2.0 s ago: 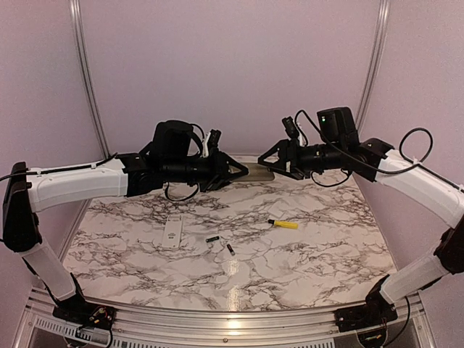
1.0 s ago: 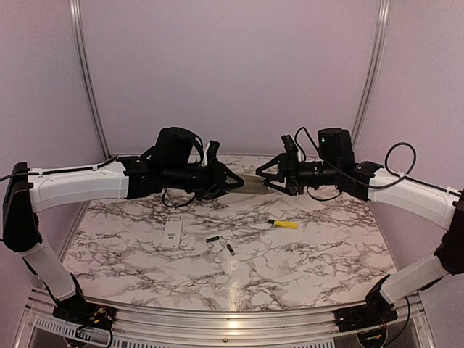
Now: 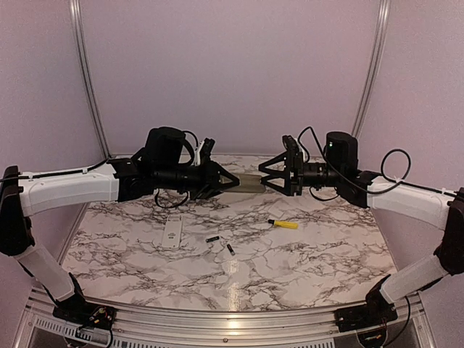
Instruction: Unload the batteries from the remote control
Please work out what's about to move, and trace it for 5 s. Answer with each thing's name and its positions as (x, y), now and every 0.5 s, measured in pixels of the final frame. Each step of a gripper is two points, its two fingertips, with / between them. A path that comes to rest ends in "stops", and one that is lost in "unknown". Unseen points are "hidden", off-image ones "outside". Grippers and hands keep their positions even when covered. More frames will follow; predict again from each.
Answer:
grey remote control: (240, 183) (240, 178) (239, 175) (238, 173) (237, 169) (236, 166) (235, 164) (235, 163) (235, 165) (234, 169) (234, 173)
small grey battery cover: (250, 179) (249, 175) (249, 172) (248, 169) (247, 165) (246, 162) (244, 159) (243, 159) (242, 161) (242, 165) (241, 168)
robot's left gripper: (235, 186)/(239, 182) (233, 180)/(237, 177) (232, 179)/(236, 176) (232, 177)/(235, 174) (230, 173)/(233, 170) (228, 169)/(231, 166) (226, 168)/(229, 164) (226, 167)/(229, 164) (226, 167)/(229, 164) (226, 167)/(228, 164) (225, 177)/(228, 174)
robot's right gripper: (259, 169)/(261, 181) (260, 162)/(260, 175) (262, 160)/(261, 173) (263, 157)/(261, 170) (265, 152)/(260, 165) (267, 146)/(260, 160) (267, 143)/(259, 158) (266, 143)/(258, 157) (266, 143)/(258, 157) (266, 143)/(258, 157) (261, 151)/(252, 164)

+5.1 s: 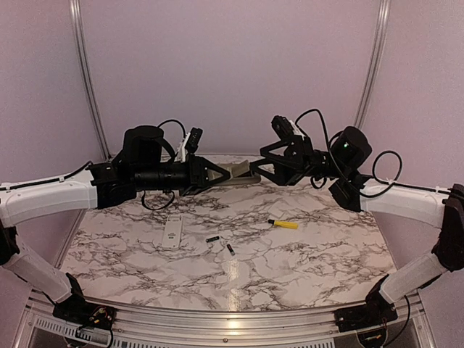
grey remote control: (233, 174) (229, 179) (225, 183) (224, 193) (225, 228) (224, 246) (222, 264) (219, 268) stops
small grey battery cover: (241, 169) (246, 213) (251, 249) stops
robot's left gripper: (225, 178)/(229, 175) (224, 179)/(228, 176) (217, 187)/(221, 185) (217, 190)/(222, 187) (216, 232)/(220, 231) (209, 256)/(213, 255) (216, 266)/(220, 264) (208, 271)/(216, 267) (199, 271)/(215, 267) (188, 266)/(211, 262) (181, 256)/(205, 253)
robot's right gripper: (261, 152)/(252, 166) (260, 154)/(252, 168) (257, 159)/(250, 173) (253, 161)/(249, 175) (254, 174)/(261, 183) (270, 196)/(283, 199) (279, 202)/(294, 200) (280, 220)/(292, 210) (281, 226)/(290, 212) (286, 232)/(294, 220) (288, 231)/(294, 222)

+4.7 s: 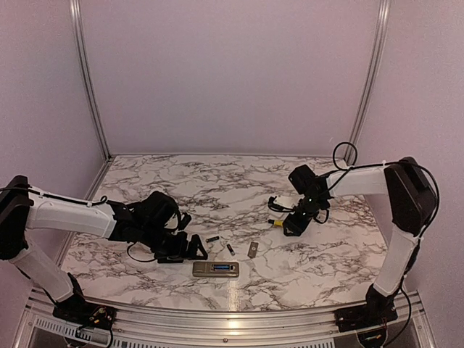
yellow-handled screwdriver: (277, 223) (277, 223) (278, 224) (275, 215) (268, 212) (260, 209) (252, 205) (251, 200) stops
robot's left gripper: (182, 260)/(206, 257) (182, 253)/(206, 250) (182, 253)/(206, 251) (183, 248)/(205, 245) (186, 237)/(205, 234) (194, 215)/(206, 211) (215, 197)/(224, 188) (223, 189)/(229, 183) (227, 190)/(232, 185) (230, 191)/(232, 189) (232, 191)/(232, 191)
robot's right gripper: (286, 234)/(294, 223) (286, 231)/(291, 224) (285, 230)/(286, 227) (282, 223)/(283, 220) (273, 218)/(274, 215) (274, 209)/(275, 206) (261, 218)/(262, 214) (260, 211)/(261, 207) stops

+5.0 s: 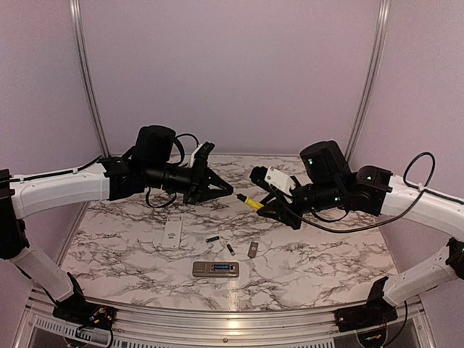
yellow-handled screwdriver: (249, 202) (248, 201) (245, 197) (233, 184) (225, 176) (237, 156) (243, 141) (246, 139) (250, 141) (251, 143) (250, 146)
robot's left gripper: (231, 191)/(232, 191) (231, 193)/(232, 192) (227, 188)/(228, 188) (214, 177)/(215, 176) (205, 169)/(205, 168) (213, 151)/(213, 150) (215, 138)/(215, 138) (219, 136)/(219, 136) (225, 140)/(225, 139) stops
robot's right gripper: (258, 213)/(260, 207) (253, 215)/(261, 199) (249, 205)/(265, 184) (246, 189)/(269, 168) (262, 156)/(285, 157) (259, 140)/(271, 154) (261, 131)/(262, 149) (258, 131)/(255, 148) (252, 136)/(251, 147) (251, 138)/(251, 147) (248, 143)/(248, 147)

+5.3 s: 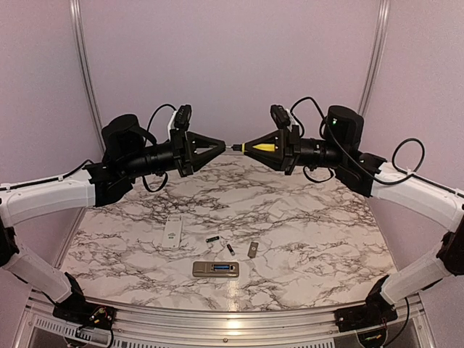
yellow-handled screwdriver: (249, 148) (249, 161) (256, 175) (267, 186) (285, 189) (292, 191) (288, 194) (283, 195) (282, 193) (281, 189) (280, 183)
robot's left gripper: (224, 147)/(224, 145) (206, 167)/(214, 157) (179, 207)/(198, 205) (181, 237)/(200, 247) (194, 256)/(205, 273) (198, 257)/(206, 277) (202, 255)/(207, 275) (213, 264)/(215, 272) (236, 266)/(241, 279) (225, 237)/(241, 264) (196, 180)/(223, 205)
robot's right gripper: (245, 147)/(245, 150) (245, 163)/(246, 166) (254, 177)/(256, 178) (266, 187)/(268, 188) (285, 188)/(287, 189) (293, 191)/(296, 192) (286, 195)/(289, 196) (281, 195)/(284, 196) (281, 195)/(284, 196) (278, 189)/(281, 190) (278, 183)/(281, 184)

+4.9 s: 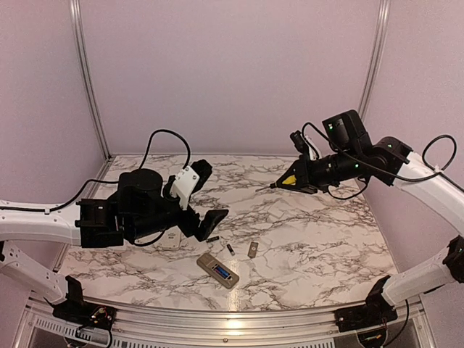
yellow-handled screwdriver: (279, 183) (281, 181) (284, 179) (287, 182) (294, 185) (294, 185) (295, 188) (297, 189) (296, 189) (294, 190) (290, 189)
robot's left gripper: (202, 186)/(227, 212) (187, 209)/(209, 233) (193, 244)/(206, 269) (211, 241)/(215, 271) (214, 255)/(208, 282) (213, 257)/(211, 278) (214, 261)/(217, 278) (211, 246)/(221, 266) (194, 241)/(202, 266) (198, 250)/(202, 275) (204, 258)/(205, 281)
robot's right gripper: (278, 184)/(281, 185) (280, 181)/(283, 182) (284, 179)/(287, 180) (285, 181)/(287, 182) (294, 184)/(297, 186) (294, 185)/(297, 186) (295, 188)/(298, 189) (297, 188)/(299, 189) (295, 190)/(298, 191) (294, 189)/(296, 190) (289, 188)/(292, 190)

